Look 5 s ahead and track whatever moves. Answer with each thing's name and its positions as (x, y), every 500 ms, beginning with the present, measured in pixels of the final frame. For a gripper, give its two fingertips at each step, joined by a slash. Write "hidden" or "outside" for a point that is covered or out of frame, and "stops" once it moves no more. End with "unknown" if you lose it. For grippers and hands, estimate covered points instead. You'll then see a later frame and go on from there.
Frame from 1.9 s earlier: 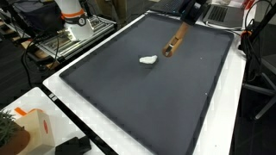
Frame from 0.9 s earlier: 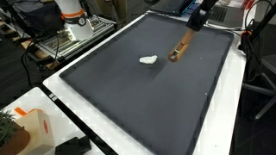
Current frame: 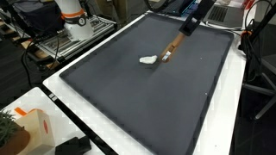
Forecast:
wooden dough roller: (172, 48) (168, 47) (171, 43) (163, 30) (141, 18) (117, 7) (115, 6) (117, 6) (126, 5) (131, 13) (132, 26)
gripper: (188, 28)/(190, 25) (185, 28)/(186, 25) (188, 26)/(187, 22) (184, 8)/(180, 4) outside outside outside outside outside outside outside

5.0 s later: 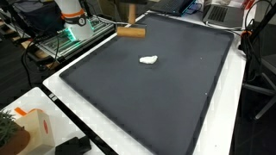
wooden dough roller: (132, 26) (132, 27) (143, 31) (147, 38) (151, 44) (154, 50) (154, 51) (153, 50) (153, 51) (152, 53) (144, 63)
gripper: outside (127, 2)/(139, 4) (139, 9)/(150, 11) (147, 14)/(158, 14) (148, 23)/(158, 24) (149, 32)/(159, 34) (149, 34)/(159, 35) (149, 33)/(159, 34) (149, 34)/(159, 35) (149, 35)/(159, 37) (140, 45)/(151, 47)

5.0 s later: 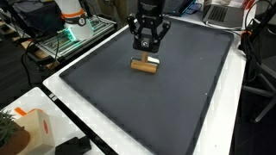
wooden dough roller: (144, 63) (145, 58) (145, 52) (145, 51) (152, 53) (152, 56) (147, 67) (150, 59) (145, 52) (149, 51) (153, 54)
gripper: (140, 45)/(151, 47) (140, 40)/(151, 42) (137, 33)/(148, 34) (137, 33)/(148, 35) (145, 35)/(155, 37) (146, 37)/(157, 39) (143, 46)/(153, 48) (141, 39)/(153, 38) (136, 33)/(148, 31) (141, 33)/(152, 30) (148, 37)/(157, 34)

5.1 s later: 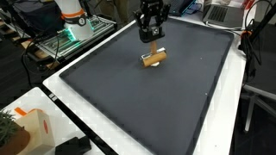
wooden dough roller: (154, 55) (146, 52) (138, 49) (132, 38) (134, 13) (134, 19) (134, 19) (136, 17) (139, 17) (143, 16) (146, 16)
gripper: (148, 37)/(157, 34) (143, 35)/(151, 31) (136, 35)/(144, 32) (122, 22)/(131, 16) outside outside (115, 0)/outside outside outside outside outside

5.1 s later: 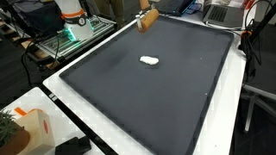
wooden dough roller: (147, 16) (147, 17) (152, 16) (161, 16) (164, 19) (165, 20) (167, 21) (168, 22) (164, 27) (164, 34) (164, 39)
gripper: outside outside outside outside outside outside outside outside outside (169, 7)/(176, 2) (173, 9)/(181, 3)

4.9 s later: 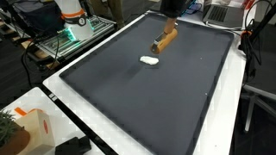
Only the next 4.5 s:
wooden dough roller: (165, 37) (160, 44) (155, 53) (162, 51) (176, 58) (176, 66) (168, 62) (160, 58) (154, 53) (153, 53)
gripper: (173, 7)/(181, 2) (167, 21)/(176, 16) (162, 34)/(172, 29) (167, 33)/(177, 28) (182, 40)/(193, 35) (182, 49)/(193, 44) (174, 50)/(183, 46) (169, 49)/(178, 45) (160, 38)/(170, 34) (159, 39)/(169, 35)

